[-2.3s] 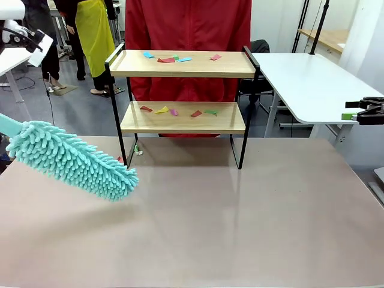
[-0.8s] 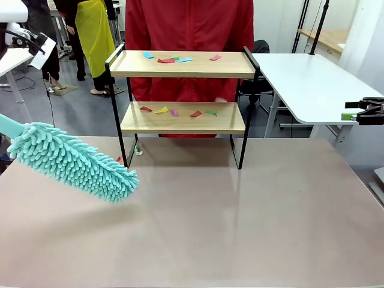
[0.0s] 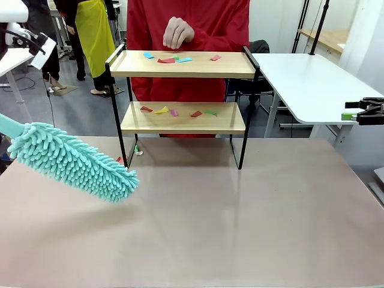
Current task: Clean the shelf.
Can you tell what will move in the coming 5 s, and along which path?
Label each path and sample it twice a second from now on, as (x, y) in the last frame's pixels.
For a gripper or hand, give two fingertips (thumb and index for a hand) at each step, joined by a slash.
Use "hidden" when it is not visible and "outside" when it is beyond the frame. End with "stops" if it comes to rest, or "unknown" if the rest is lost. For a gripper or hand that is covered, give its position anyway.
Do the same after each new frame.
turquoise microfiber duster: (65, 158) (65, 158) (65, 158) (72, 154) (112, 127) (169, 75) (191, 41) (212, 7) (231, 0) (246, 7) (254, 23)
human hand: (169, 43)/(164, 46) (168, 48)/(164, 52) (168, 48)/(164, 52) (168, 48)/(164, 52) (178, 39)/(176, 42) (217, 2)/(223, 2) outside outside outside outside outside
robot's left gripper: outside outside outside outside (16, 103)/(18, 100) (82, 72)/(83, 68) (147, 22)/(145, 19) outside outside (237, 16)/(231, 16) (262, 41)/(255, 42)

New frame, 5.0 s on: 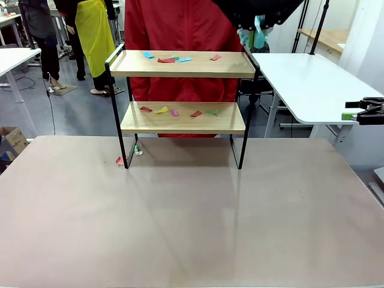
turquoise microfiber duster: (254, 23) (249, 36) (245, 50) (242, 55) (233, 54) (206, 52) (174, 54) (143, 57) (115, 57) (103, 47) (91, 38)
short blue paper scrap: (148, 55) (148, 55) (148, 55) (148, 55) (148, 55) (146, 59) (133, 78) (120, 98) (112, 117) (123, 133) (134, 149)
large red paper scrap: (166, 60) (166, 60) (166, 60) (166, 60) (166, 60) (162, 64) (143, 86) (124, 107) (109, 127) (113, 141) (117, 154)
small green paper scrap: (176, 57) (176, 57) (176, 57) (176, 57) (176, 57) (172, 62) (151, 87) (130, 111) (113, 132) (114, 137) (114, 142)
long blue paper scrap: (185, 59) (185, 59) (185, 59) (185, 59) (185, 59) (181, 61) (160, 67) (139, 73) (123, 81) (131, 99) (138, 116)
pink paper scrap: (215, 57) (215, 57) (215, 57) (215, 57) (215, 57) hidden hidden hidden hidden hidden (77, 154)
robot's left gripper: (262, 41)/(255, 42) (261, 56)/(254, 56) (259, 73)/(253, 73) (257, 79)/(251, 80) (248, 78)/(242, 79) (216, 81)/(211, 81) (178, 81)/(172, 81) (138, 91)/(132, 90) (111, 82)/(104, 81) (90, 62)/(82, 61) (90, 62)/(82, 61)

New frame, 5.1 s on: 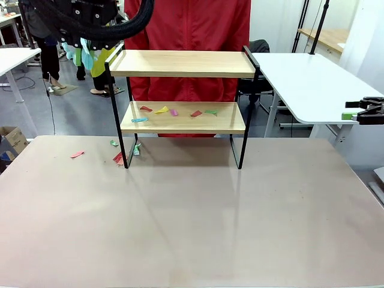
turquoise microfiber duster: (89, 36) (97, 29) (108, 25) (134, 37) (160, 49) (138, 101) (103, 164) (84, 201) stops
robot's left gripper: (90, 63)/(82, 62) (86, 43)/(79, 42) (72, 51)/(66, 51) (30, 21)/(26, 20) (62, 56)/(61, 52) (19, 123)/(23, 119) outside stops

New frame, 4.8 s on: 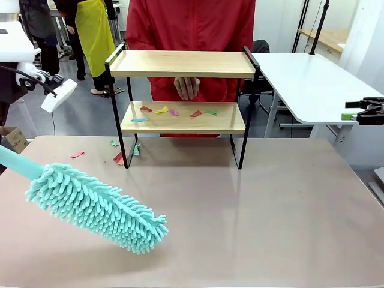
turquoise microfiber duster: (85, 201) (85, 201) (85, 201) (127, 182) (168, 162) (197, 143) (205, 126) (210, 118) (205, 115) (212, 116) (219, 117)
robot's left gripper: outside outside outside (11, 159)/(14, 155) (83, 165)/(83, 162) (143, 163)/(139, 162) (172, 149)/(167, 148) (183, 145)/(179, 145) (191, 138)/(186, 138) (219, 134)/(214, 135) (237, 143)/(232, 144)

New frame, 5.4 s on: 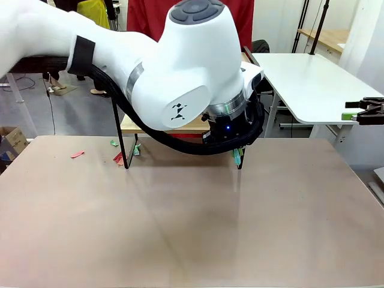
turquoise microfiber duster: (225, 117) (225, 117) (216, 116) (199, 115) (176, 116) (154, 116) (143, 112) (146, 111) (159, 111) (169, 117) (176, 126)
long blue paper scrap: hidden (139, 119) (139, 119) hidden (139, 119) hidden (118, 159) stops
magenta paper scrap: hidden hidden hidden (173, 112) hidden hidden (112, 155) (112, 155) (112, 155) (112, 155) hidden
small red paper scrap: hidden hidden (196, 113) hidden hidden hidden (131, 151) stops
robot's left gripper: (243, 152)/(238, 153) (246, 154)/(241, 155) (231, 149)/(226, 150) (208, 151)/(203, 152) (177, 150)/(173, 151) (143, 152)/(138, 153) (124, 145)/(118, 145) (130, 141)/(125, 141) (156, 135)/(150, 136) (142, 141)/(138, 140) (128, 154)/(126, 152)

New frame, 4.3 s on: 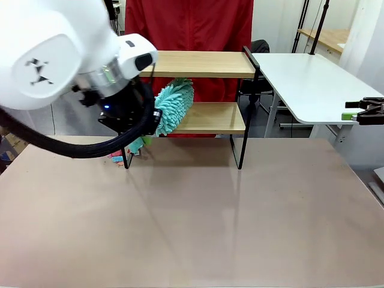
turquoise microfiber duster: (166, 113) (173, 122) (170, 131) (127, 138) (93, 152) (78, 166) (79, 164) (98, 164) (118, 164) (137, 163) (153, 154)
robot's left gripper: (150, 140)/(145, 140) (136, 147)/(132, 146) (114, 152)/(112, 151) (58, 141)/(56, 139) (1, 129)/(1, 126) outside outside outside (4, 149)/(4, 146) (56, 176)/(56, 174) (89, 177)/(89, 174)
robot's right gripper: (346, 106)/(343, 116) (346, 106)/(343, 116) (346, 106)/(343, 116) (346, 106)/(343, 116) (346, 106)/(343, 116) (346, 106)/(343, 116) (346, 106)/(343, 116) (346, 106)/(343, 116) (338, 85)/(343, 96) (327, 75)/(344, 81) (308, 81)/(328, 81)

